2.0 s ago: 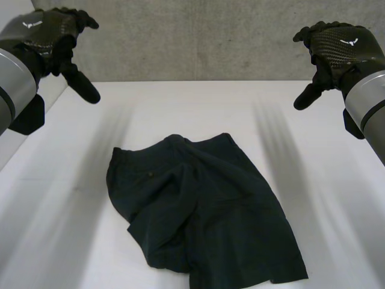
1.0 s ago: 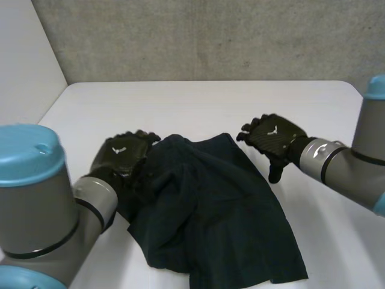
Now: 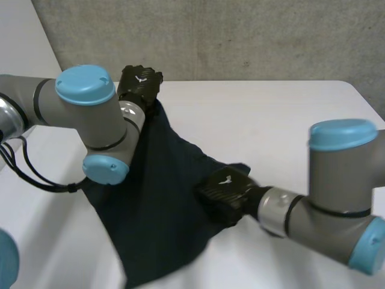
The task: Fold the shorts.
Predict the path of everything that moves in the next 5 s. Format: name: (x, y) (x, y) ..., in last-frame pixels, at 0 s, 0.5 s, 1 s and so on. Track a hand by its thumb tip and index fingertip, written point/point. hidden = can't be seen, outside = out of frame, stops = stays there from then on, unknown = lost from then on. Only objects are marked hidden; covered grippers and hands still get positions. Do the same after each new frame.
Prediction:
dark shorts: (161, 193) (155, 189) (148, 185) (147, 182) (150, 180) (151, 179) (156, 174) (167, 153) (183, 124) (209, 149) (214, 165)
left black robot hand: (153, 110)/(161, 81) (127, 161)/(133, 121) (100, 211)/(106, 162) (92, 241)/(100, 191) (97, 256)/(108, 212) (100, 264)/(111, 224) (98, 246)/(110, 214) outside outside (138, 72)/(141, 17) (139, 159)/(148, 110)
right black robot hand: (226, 223)/(196, 193) (226, 218)/(199, 187) (227, 214)/(202, 181) (229, 201)/(207, 169) (232, 182)/(213, 154) (236, 176)/(219, 148) (247, 168)/(230, 141) (275, 119)/(259, 95) (314, 42)/(299, 23) (287, 78)/(274, 40) (289, 150)/(270, 112)

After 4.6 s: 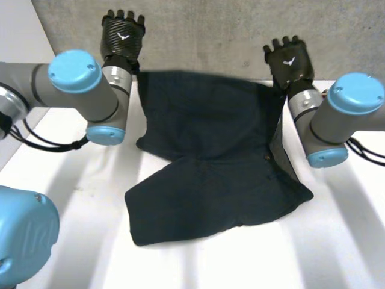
dark shorts: (215, 157) (214, 167) (214, 172) (215, 170) (216, 174) (212, 187) (208, 200) (208, 192) (209, 178) (209, 165) (209, 165)
left black robot hand: (138, 72)/(141, 17) (140, 181)/(150, 133) (145, 245)/(158, 204) (151, 236)/(162, 203) (145, 224)/(156, 193) (126, 229)/(144, 188) (107, 233)/(133, 182) (112, 215)/(134, 169) (122, 193)/(138, 154) (132, 170)/(141, 138) (133, 170)/(146, 142)
right black robot hand: (278, 90)/(266, 48) (292, 165)/(272, 128) (303, 209)/(278, 179) (306, 208)/(281, 182) (309, 212)/(281, 185) (319, 218)/(286, 191) (328, 225)/(291, 197) (316, 219)/(284, 189) (299, 211)/(275, 176) (282, 204)/(265, 164) (280, 206)/(265, 168)

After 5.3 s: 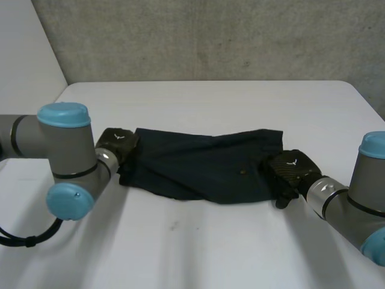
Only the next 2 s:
dark shorts: (208, 166) (205, 166) (210, 166) (220, 169) (209, 173)
left black robot hand: (126, 169)/(137, 148) (123, 167)/(140, 126) (125, 171)/(140, 125) (119, 167)/(134, 116) (121, 133)/(131, 75)
right black robot hand: (280, 205)/(263, 167) (281, 198)/(266, 164) (297, 186)/(283, 163) (277, 157)/(253, 134) (217, 179)/(175, 142)

